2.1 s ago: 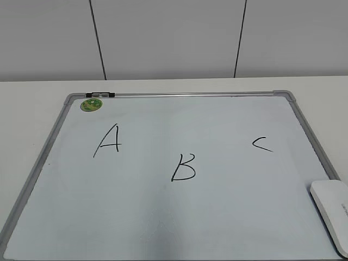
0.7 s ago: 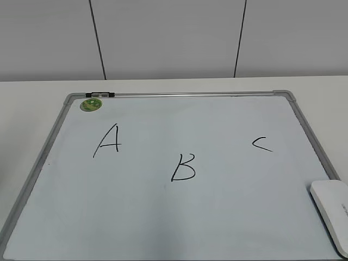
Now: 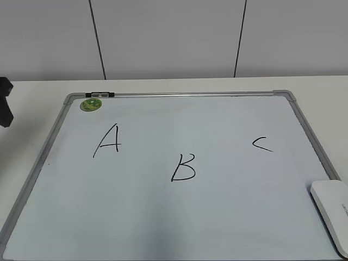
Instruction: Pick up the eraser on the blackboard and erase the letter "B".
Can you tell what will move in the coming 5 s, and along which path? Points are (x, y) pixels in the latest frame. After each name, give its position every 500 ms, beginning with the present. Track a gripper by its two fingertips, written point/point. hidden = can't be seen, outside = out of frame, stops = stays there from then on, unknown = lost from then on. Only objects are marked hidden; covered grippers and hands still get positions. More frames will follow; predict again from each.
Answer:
robot's left gripper: (21, 106)/(44, 107) (43, 113)/(61, 113) (53, 136)/(67, 136) (58, 138)/(71, 139) (59, 144)/(72, 145) (66, 144)/(68, 144) stops
robot's right gripper: outside outside outside outside outside outside outside outside outside (347, 227)/outside (330, 204)/outside

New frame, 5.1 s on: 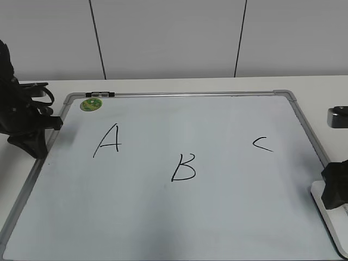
white board eraser: (338, 217) (338, 217) (338, 217) (338, 217) (333, 210) (293, 172) (230, 159) (211, 162) (201, 167) (190, 172) (180, 175)
robot's right gripper: (327, 204)/outside (330, 210)/outside (322, 217)/outside (322, 223)/outside (320, 220)/outside (272, 171)/(300, 169) (210, 161)/(234, 155) (195, 166)/(218, 158) (186, 171)/(209, 161) (155, 185)/(178, 173) (166, 177)/(190, 166)

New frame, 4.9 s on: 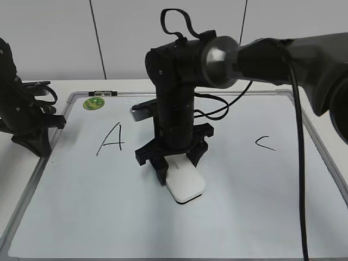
white board eraser: (179, 177) (195, 167) (220, 156) (244, 131) (300, 150) (324, 155) (322, 153) (318, 151) (315, 150) stops
robot's left gripper: (73, 144)/(75, 144) (72, 144)/(74, 144) (72, 143)/(74, 143) (71, 144)/(73, 144) (71, 144)/(73, 144) (71, 144)/(73, 144) (71, 144)/(73, 144) (71, 144)/(73, 144) (71, 144)/(73, 144) (71, 144)/(73, 144) (63, 140)/(72, 140)
robot's right gripper: (163, 179)/(186, 168) (174, 172)/(197, 162) (206, 159)/(229, 152) (226, 128)/(251, 121) (290, 143)/(319, 143) (310, 159)/(338, 159) (303, 148)/(330, 147) (300, 146)/(325, 143) (299, 151)/(325, 150) (298, 152)/(328, 151) (297, 140)/(329, 138)

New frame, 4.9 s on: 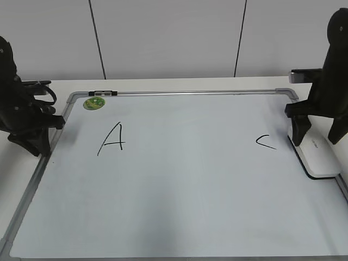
robot's left gripper: (67, 143)/(73, 143) (44, 127)/(67, 128) (34, 136)/(58, 138) (1, 75)/(30, 78) outside outside outside outside outside outside outside
robot's right gripper: (298, 144)/(329, 142) (298, 131)/(329, 130) (295, 121)/(325, 122) (292, 88)/(325, 86) (321, 95)/outside outside outside outside outside stops

